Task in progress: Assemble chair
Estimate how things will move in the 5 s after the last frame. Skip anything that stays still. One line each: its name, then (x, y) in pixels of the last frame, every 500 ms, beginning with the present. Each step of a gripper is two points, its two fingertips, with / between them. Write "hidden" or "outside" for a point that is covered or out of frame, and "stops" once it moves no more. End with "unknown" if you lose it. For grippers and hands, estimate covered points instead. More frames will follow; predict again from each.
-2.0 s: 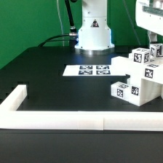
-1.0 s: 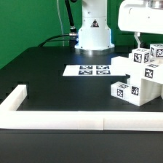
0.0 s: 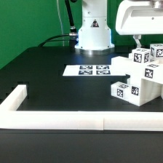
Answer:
gripper: (144, 52)/outside (151, 52)/(162, 51) (151, 51)/(162, 52) (152, 51)/(162, 53) (154, 50)/(162, 53) (156, 50)/(162, 53) (155, 49)/outside (153, 48)/outside (148, 49)/outside (147, 51)/outside (146, 51)/outside

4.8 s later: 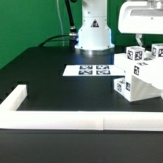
gripper: (146, 51)/outside (145, 52)/outside (153, 52)/outside (153, 51)/outside (153, 51)/outside (155, 51)/outside (158, 50)/outside (155, 49)/outside (151, 50)/outside (149, 51)/outside (148, 53)/outside

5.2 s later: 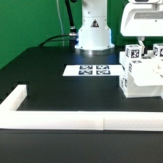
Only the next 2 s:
white chair assembly: (145, 72) (145, 70) (143, 68) (143, 67) (143, 66)
gripper: (148, 53)/outside (153, 53)/outside (157, 53)/outside (159, 52)/outside (153, 51)/outside

